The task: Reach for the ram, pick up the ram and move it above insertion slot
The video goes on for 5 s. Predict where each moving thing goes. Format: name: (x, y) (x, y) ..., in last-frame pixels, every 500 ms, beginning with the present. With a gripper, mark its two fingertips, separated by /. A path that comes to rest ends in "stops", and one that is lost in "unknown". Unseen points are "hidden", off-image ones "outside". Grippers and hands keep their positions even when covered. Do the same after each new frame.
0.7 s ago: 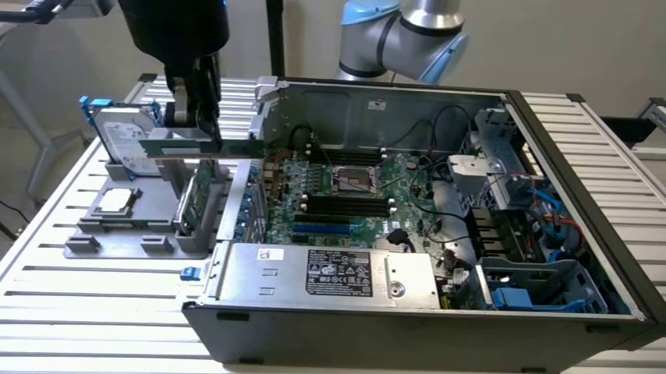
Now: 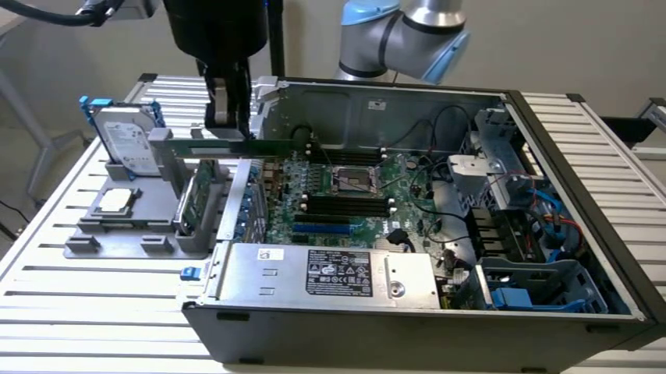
green RAM stick: (230, 149) (251, 149) (274, 151) (294, 153) (313, 153) (328, 150) (336, 143) (343, 136) (348, 131) (350, 126) (353, 123)
gripper: (244, 149)/(244, 151) (264, 149)/(264, 152) (284, 151)/(285, 153) (305, 154)/(305, 156) (324, 154)/(324, 157) (339, 151)/(340, 153) (348, 144)/(348, 146) (352, 137)/(353, 139) (356, 131)/(356, 133) (358, 126)/(359, 128) (360, 123)/(360, 125)

